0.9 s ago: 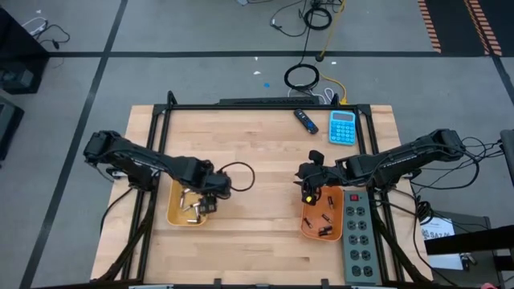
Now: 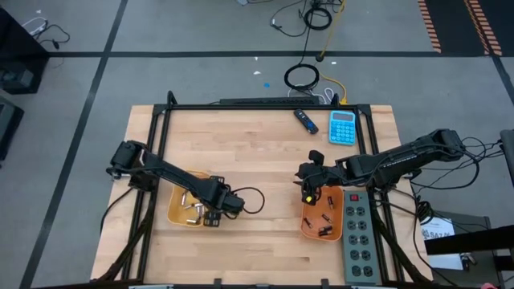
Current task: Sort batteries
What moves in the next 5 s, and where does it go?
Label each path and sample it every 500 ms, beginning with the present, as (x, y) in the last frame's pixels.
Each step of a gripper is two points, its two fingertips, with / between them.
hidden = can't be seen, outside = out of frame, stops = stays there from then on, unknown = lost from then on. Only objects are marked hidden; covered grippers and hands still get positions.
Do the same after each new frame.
robot's left gripper: (217, 195)/(215, 211) (217, 192)/(213, 207) (222, 194)/(212, 205) (225, 200)/(217, 203) (221, 200)/(218, 201) (212, 197)/(212, 197) (192, 190)/(191, 197) (209, 177)/(210, 189) (213, 170)/(213, 175) (213, 170)/(213, 170) (209, 169)/(209, 169)
robot's right gripper: (294, 182)/(295, 176) (294, 182)/(295, 176) (294, 182)/(295, 176) (294, 182)/(295, 176) (293, 183)/(295, 177) (294, 183)/(295, 177) (295, 184)/(295, 178) (309, 172)/(309, 165) (335, 158)/(335, 155) (332, 157)/(333, 157) (329, 160)/(329, 159)

